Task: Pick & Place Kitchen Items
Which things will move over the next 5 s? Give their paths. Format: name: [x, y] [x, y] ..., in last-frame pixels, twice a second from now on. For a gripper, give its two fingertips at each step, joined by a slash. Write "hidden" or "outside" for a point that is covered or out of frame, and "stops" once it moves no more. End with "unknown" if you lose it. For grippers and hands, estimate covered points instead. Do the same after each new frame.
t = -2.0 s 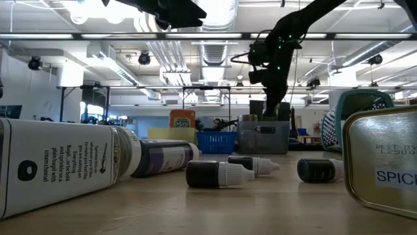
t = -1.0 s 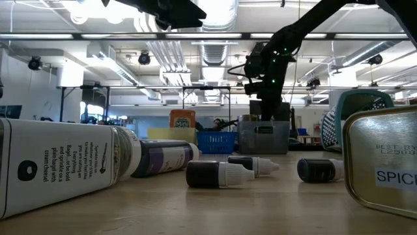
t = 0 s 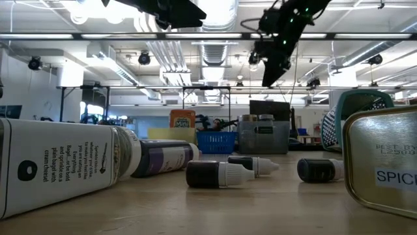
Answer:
robot's left gripper: [202, 24]/[206, 17] [202, 24]/[206, 17] [200, 26]/[204, 19] [189, 17]/[192, 9] [169, 21]/[170, 11] [155, 34]/[157, 26] [143, 44]/[147, 38] [139, 48]/[147, 42] [129, 61]/[139, 57] [129, 56]/[142, 48] [123, 58]/[140, 48]
robot's right gripper: [263, 87]/[266, 88] [266, 54]/[270, 57] [267, 29]/[269, 34] [270, 17]/[269, 21] [275, 3]/[275, 4] [279, 1]/[279, 1] [276, 9]/[276, 9] [273, 6]/[273, 6] [276, 10]/[276, 10] [270, 12]/[270, 12] [269, 24]/[269, 24]

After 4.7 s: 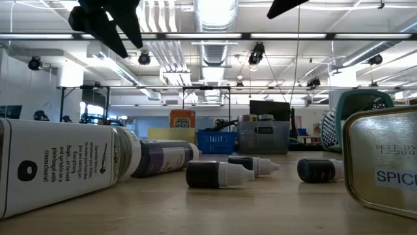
robot's left gripper: [126, 56]/[141, 47] [119, 65]/[138, 56] [111, 81]/[133, 74] [105, 89]/[128, 81] [102, 96]/[123, 89] [117, 98]/[143, 87] [115, 138]/[144, 134] [118, 151]/[147, 149] [116, 165]/[144, 165] [121, 165]/[136, 165] [166, 134]/[178, 134]
robot's right gripper: [269, 18]/[269, 18] [269, 24]/[269, 24] [270, 36]/[270, 36] [269, 39]/[269, 39] [267, 38]/[267, 38] [267, 38]/[267, 38] [273, 47]/[273, 47] [274, 49]/[274, 49] [277, 56]/[277, 56] [278, 58]/[278, 58] [278, 59]/[278, 59]

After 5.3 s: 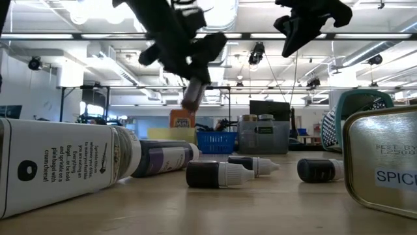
red food coloring bottle: [197, 87] [221, 87] [219, 98] [221, 113] [220, 125] [220, 132] stops
robot's left gripper: [199, 81]/[210, 81] [221, 77]/[229, 75] [221, 84]/[228, 83] [222, 108]/[230, 110] [220, 120]/[229, 123] [219, 122]/[230, 126] [218, 110]/[233, 116] [194, 99]/[206, 100] [173, 97]/[184, 95] [169, 99]/[179, 98] [170, 99]/[180, 98]
robot's right gripper: [284, 57]/[284, 57] [291, 37]/[291, 37] [289, 39]/[289, 39] [284, 39]/[284, 39] [281, 37]/[281, 37] [280, 38]/[280, 38] [280, 39]/[280, 39] [278, 43]/[278, 44] [260, 46]/[257, 49] [239, 71]/[232, 74] [225, 89]/[220, 91]

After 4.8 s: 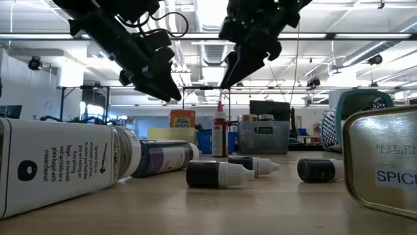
red food coloring bottle: [220, 132] [220, 132] [220, 132] [220, 132] [220, 132] [220, 132] [219, 132] [218, 129] [216, 127] [215, 116] [213, 94]
robot's right gripper: [228, 85]/[222, 88] [220, 91]/[217, 94] [221, 107]/[218, 110] [219, 111]/[217, 113] [217, 113]/[215, 115] [217, 114]/[216, 115] [218, 120]/[216, 122] [217, 121]/[216, 122] [214, 117]/[213, 118] [212, 104]/[211, 105] [210, 81]/[210, 83]

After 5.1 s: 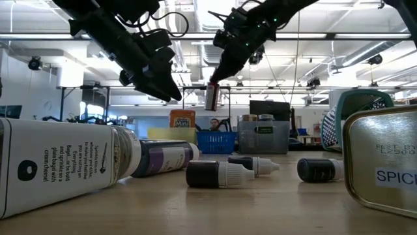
red food coloring bottle: [212, 91] [214, 118] [215, 131] stops
robot's right gripper: [211, 81]/[210, 82] [211, 106]/[211, 107] [211, 123]/[211, 123] [212, 125]/[212, 126] [210, 118]/[211, 119] [218, 88]/[218, 91] [229, 70]/[229, 72] [234, 29]/[234, 29] [257, 13]/[257, 13] outside outside

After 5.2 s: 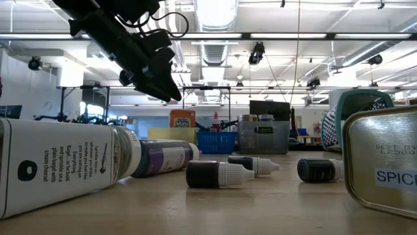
robot's right gripper: outside outside outside outside/[345, 23] outside/[409, 20] outside/[364, 26] outside/[361, 56] outside/[380, 88] outside/[387, 72] outside/[384, 91] outside/[384, 122]

